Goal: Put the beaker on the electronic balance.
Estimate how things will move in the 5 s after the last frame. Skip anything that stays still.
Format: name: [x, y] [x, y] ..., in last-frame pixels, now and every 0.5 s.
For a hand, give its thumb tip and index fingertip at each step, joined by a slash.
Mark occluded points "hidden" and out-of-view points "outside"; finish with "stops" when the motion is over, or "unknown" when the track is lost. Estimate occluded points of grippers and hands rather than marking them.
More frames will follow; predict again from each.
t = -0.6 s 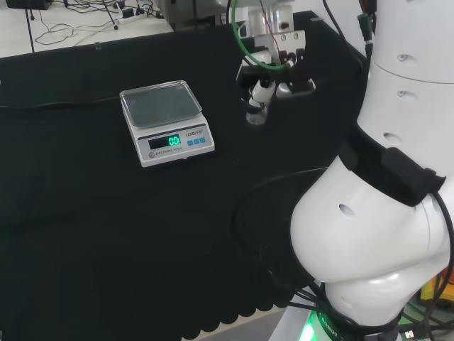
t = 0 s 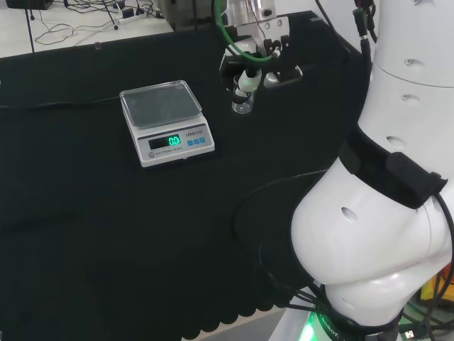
small clear glass beaker: [243, 96] [225, 90] [208, 84] [195, 84] [185, 88] [178, 93] [176, 98] stops
five-fingered robot hand: [239, 99]/[233, 85] [222, 94]/[215, 80] [205, 88]/[198, 75] [192, 88]/[185, 75] [182, 92]/[174, 79] [176, 96]/[168, 84] [174, 100]/[165, 88] [173, 102]/[164, 90] [172, 102]/[162, 90] [170, 108]/[151, 97] [163, 95]/[140, 71]

